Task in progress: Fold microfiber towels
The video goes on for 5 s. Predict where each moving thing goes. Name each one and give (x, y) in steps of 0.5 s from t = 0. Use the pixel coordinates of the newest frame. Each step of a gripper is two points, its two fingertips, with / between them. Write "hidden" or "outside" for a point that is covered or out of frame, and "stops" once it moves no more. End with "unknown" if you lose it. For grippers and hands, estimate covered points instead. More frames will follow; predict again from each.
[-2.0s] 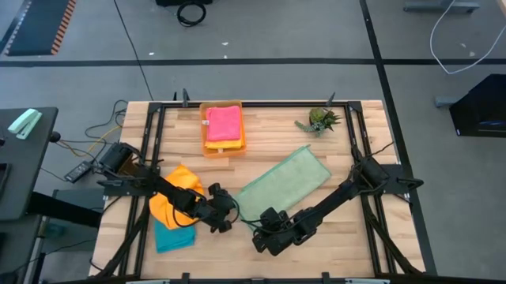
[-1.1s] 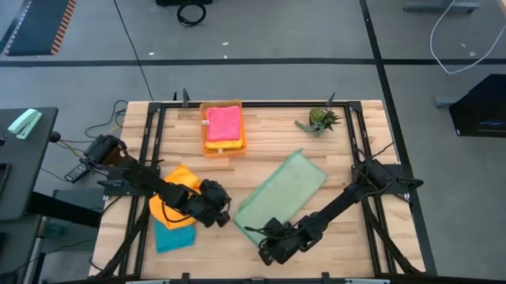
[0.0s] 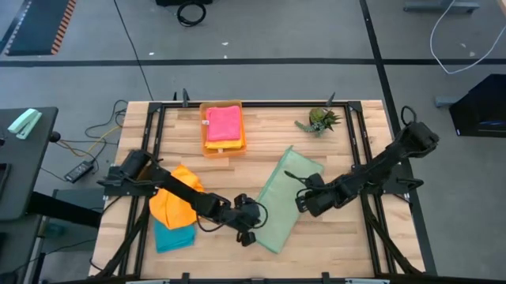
light green microfiber towel: (285, 198) (273, 195) (272, 193) (272, 193) (272, 195) (273, 196) (274, 190) stops
robot's left gripper: (260, 221)/(260, 221) (254, 232)/(254, 232) (255, 231)/(255, 232) (252, 229)/(252, 229) (251, 235)/(251, 235) (250, 239)/(250, 239) (261, 236)/(261, 236) (266, 229)/(266, 229) (264, 233)/(264, 233) (260, 245)/(260, 245) (265, 228)/(265, 229)
robot's right gripper: (304, 198)/(304, 198) (291, 181)/(291, 181) (282, 199)/(282, 199) (285, 219)/(286, 219) (284, 226)/(284, 226) (287, 220)/(287, 220) (293, 208)/(293, 208) stops

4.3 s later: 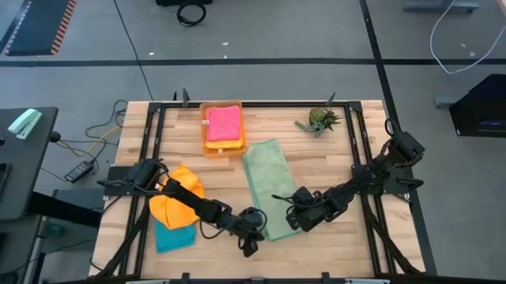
robot's left gripper: (260, 242)/(260, 242) (263, 231)/(263, 231) (266, 230)/(266, 230) (272, 236)/(272, 237) (262, 246)/(262, 247) (267, 239)/(267, 240) (270, 231)/(266, 237) (270, 226)/(267, 231) (270, 225)/(268, 228) (270, 229)/(270, 229) (271, 230)/(270, 231)
robot's right gripper: (294, 210)/(294, 210) (294, 210)/(294, 210) (294, 211)/(294, 210) (294, 210)/(295, 210) (295, 210)/(295, 210) (295, 210)/(295, 210) (292, 214)/(292, 214) (304, 208)/(304, 208) stops

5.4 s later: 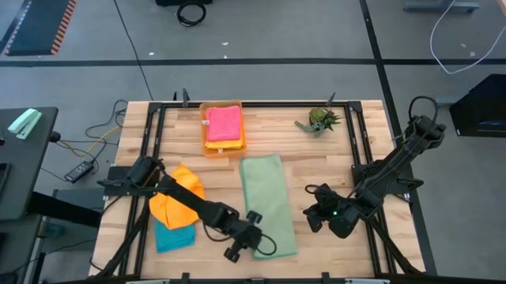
light green microfiber towel: (268, 207) (266, 211) (265, 213) (264, 214) stops
robot's left gripper: (256, 242)/(255, 242) (252, 249)/(252, 249) (250, 250)/(250, 250) (247, 255)/(246, 258) (251, 253)/(249, 256) (252, 263)/(251, 264) (245, 258)/(245, 258) (252, 231)/(251, 231) (247, 264)/(245, 267) stops
robot's right gripper: (304, 211)/(304, 211) (293, 243)/(293, 242) (292, 255)/(292, 255) (291, 255)/(291, 255) (289, 253)/(289, 253) (277, 230)/(277, 230) (279, 218)/(279, 218) (292, 240)/(292, 240) (297, 264)/(296, 261) (299, 269)/(295, 260) (297, 268)/(293, 259)

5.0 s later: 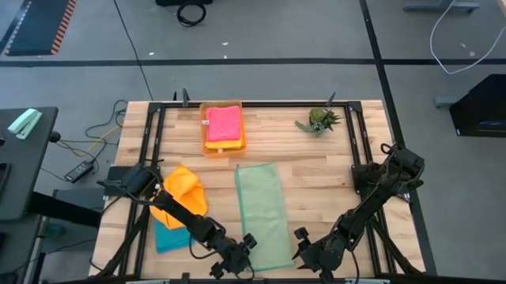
light green microfiber towel: (264, 217) (264, 217) (264, 214) (264, 210) (263, 202) (263, 191) (262, 181) (261, 181) (261, 181) (261, 181) (264, 184)
robot's left gripper: (251, 263)/(244, 269) (250, 262)/(247, 265) (249, 262)/(247, 265) (251, 260)/(250, 261) (254, 230)/(254, 230) (249, 218)/(249, 218) (244, 174)/(244, 174) (240, 167)/(242, 170) (243, 162)/(247, 167) (255, 189)/(256, 189) (253, 190)/(254, 190)
robot's right gripper: (297, 268)/(293, 259) (297, 271)/(292, 262) (295, 268)/(291, 260) (293, 259)/(292, 258) (281, 215)/(281, 215) (288, 203)/(288, 202) (279, 164)/(279, 164) (273, 158)/(275, 156) (277, 165)/(280, 160) (276, 176)/(276, 176) (280, 187)/(280, 187)

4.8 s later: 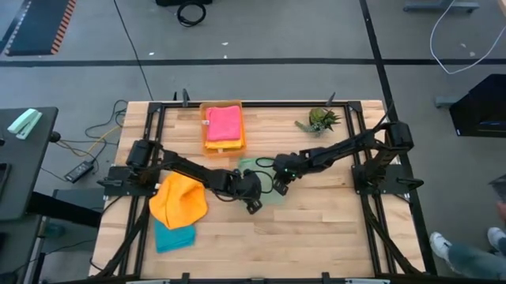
light green microfiber towel: (262, 181) (269, 189) (272, 192) (274, 190) (276, 191) (276, 192) (274, 195) stops
robot's left gripper: (254, 192)/(254, 192) (254, 187)/(255, 188) (259, 199)/(259, 199) (259, 197)/(259, 198) (268, 201)/(268, 201) (269, 212)/(269, 213) (262, 212)/(263, 213) (252, 188)/(252, 189) (244, 196)/(244, 196) (236, 177)/(237, 178) (237, 176)/(242, 179)
robot's right gripper: (279, 180)/(279, 180) (284, 197)/(284, 197) (294, 182)/(294, 182) (304, 190)/(304, 190) (285, 172)/(285, 172) (283, 172)/(283, 171) (284, 165)/(284, 164) (281, 170)/(281, 170) (280, 173)/(280, 173) (282, 163)/(282, 163) (298, 184)/(302, 181)

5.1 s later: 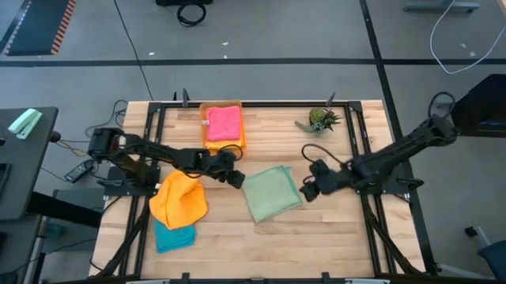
light green microfiber towel: (272, 193) (272, 193) (272, 193) (272, 193) (272, 194) (267, 181) (258, 148) (227, 130) (222, 126) stops
robot's left gripper: (237, 177)/(244, 180) (237, 181)/(246, 186) (239, 178)/(248, 183) (242, 182)/(251, 186) (243, 186)/(248, 189) (250, 186)/(251, 186) (242, 151)/(243, 151) (214, 139)/(214, 139) (206, 137)/(207, 137) (209, 140)/(210, 140) (208, 143)/(208, 143)
robot's right gripper: (299, 189)/(305, 186) (301, 201)/(310, 200) (298, 201)/(307, 201) (293, 198)/(302, 199) (293, 197)/(297, 197) (290, 191)/(291, 191) (275, 143)/(275, 143) (237, 116)/(238, 116) (234, 109)/(235, 109) (237, 109)/(238, 108) (235, 103)/(239, 98)

